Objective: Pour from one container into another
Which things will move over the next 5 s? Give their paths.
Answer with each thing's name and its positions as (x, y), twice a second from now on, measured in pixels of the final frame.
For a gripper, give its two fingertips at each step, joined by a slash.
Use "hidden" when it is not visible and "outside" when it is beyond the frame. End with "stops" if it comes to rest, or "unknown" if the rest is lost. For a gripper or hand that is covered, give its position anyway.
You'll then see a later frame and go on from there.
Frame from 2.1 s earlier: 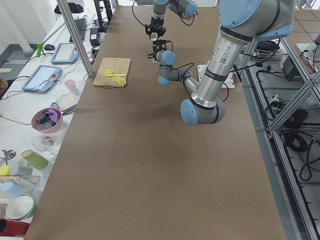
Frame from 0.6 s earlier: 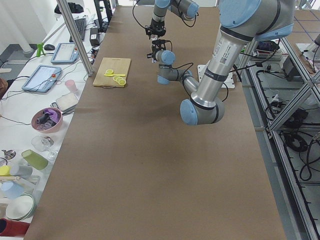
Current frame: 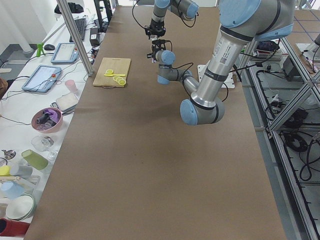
small clear glass: (154, 38) (154, 38) (153, 38) (152, 37) (151, 34) (149, 26) (146, 19) (146, 11) (145, 9) (143, 8) (141, 6)
steel jigger: (154, 56) (154, 56) (153, 56) (153, 56) (153, 57) (153, 57) (152, 58) (145, 62) (140, 73) (135, 83) (132, 92)
robot's left gripper: (151, 55)/(154, 55) (151, 55)/(154, 55) (151, 55)/(154, 55) (151, 55)/(154, 55) (151, 56)/(154, 56) (151, 57)/(154, 57) (151, 57)/(153, 57) (144, 61)/(146, 61) (135, 76)/(138, 75) (129, 85)/(132, 84) (128, 93)/(131, 92)
robot's right gripper: (156, 42)/(149, 41) (155, 42)/(149, 41) (155, 42)/(149, 42) (155, 43)/(149, 43) (152, 41)/(146, 40) (151, 35)/(144, 34) (149, 26)/(142, 24) (148, 19)/(142, 18) (147, 15)/(141, 15) (145, 14)/(139, 13) (145, 12)/(140, 11)

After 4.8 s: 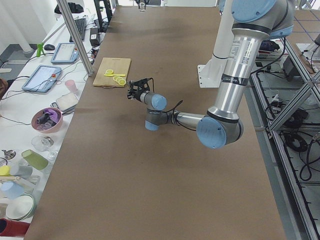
small clear glass: (142, 7) (140, 6) (139, 5) (137, 4) (138, 4) (139, 5) (141, 8) (144, 12) (147, 17) (148, 21) (151, 26)
steel jigger: (131, 91) (133, 94) (134, 97) (135, 101) (136, 103) (136, 105) (135, 108) (135, 112) (134, 115) stops
robot's left gripper: (129, 91)/(131, 90) (129, 96)/(131, 94) (131, 98)/(133, 96) (133, 103)/(135, 101) (132, 107)/(134, 105) (133, 108)/(135, 107) (134, 112)/(135, 110) (133, 115)/(135, 113) (132, 117)/(134, 115) stops
robot's right gripper: (145, 12)/(140, 12) (145, 12)/(140, 11) (143, 11)/(138, 10) (140, 9)/(135, 9) (139, 9)/(134, 8) (140, 11)/(135, 9) (145, 13)/(140, 11) (147, 19)/(142, 17) (147, 23)/(143, 21) (149, 27)/(145, 25) (152, 30)/(148, 29)

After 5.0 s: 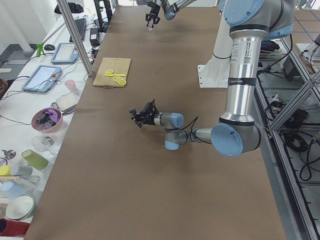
small clear glass: (150, 25) (151, 27) (152, 28) (152, 31) (153, 33) (152, 34) (151, 36) stops
robot's right gripper: (152, 30)/(147, 29) (153, 32)/(149, 30) (153, 32)/(149, 31) (154, 34)/(149, 33) (154, 37)/(150, 36) (153, 40)/(148, 39) stops

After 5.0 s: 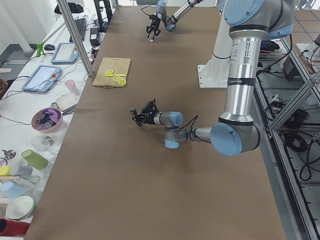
steel jigger: (134, 115) (134, 112) (133, 112) (133, 116) (133, 119) (133, 120) (133, 119) (134, 119) (134, 121) stops
robot's left gripper: (133, 118)/(134, 117) (132, 115)/(133, 113) (129, 115)/(130, 113) (126, 121)/(127, 119) (129, 123)/(130, 120) (130, 122)/(131, 120) (131, 121)/(132, 119) (131, 121)/(132, 119) (131, 122)/(133, 119) (131, 122)/(133, 118) (131, 123)/(135, 116)
robot's right gripper: (153, 41)/(148, 40) (153, 41)/(149, 40) (153, 42)/(149, 40) (153, 42)/(149, 41) (154, 42)/(149, 41) (155, 42)/(148, 41) (156, 42)/(148, 39) (155, 40)/(147, 38) (153, 36)/(145, 33) (150, 32)/(142, 30) (147, 29)/(139, 26)

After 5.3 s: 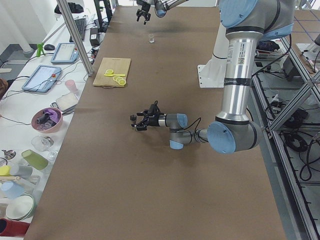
robot's left gripper: (132, 124)/(136, 115) (133, 125)/(138, 115) (140, 121)/(145, 111) (149, 110)/(156, 101) (149, 98)/(157, 92) (145, 95)/(153, 89) (143, 102)/(152, 94) (141, 107)/(149, 97) (137, 121)/(142, 108) (142, 140)/(141, 126) (141, 164)/(140, 148)
robot's right gripper: (145, 27)/(138, 24) (142, 21)/(138, 18) (143, 14)/(143, 11) (145, 8)/(148, 4) (145, 6)/(147, 1) stops

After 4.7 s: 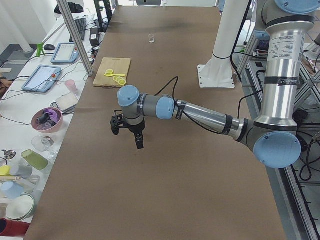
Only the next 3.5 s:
robot's left gripper: (142, 149)/(140, 134) (142, 172)/(142, 154) (141, 176)/(141, 158) (141, 178)/(141, 160) stops

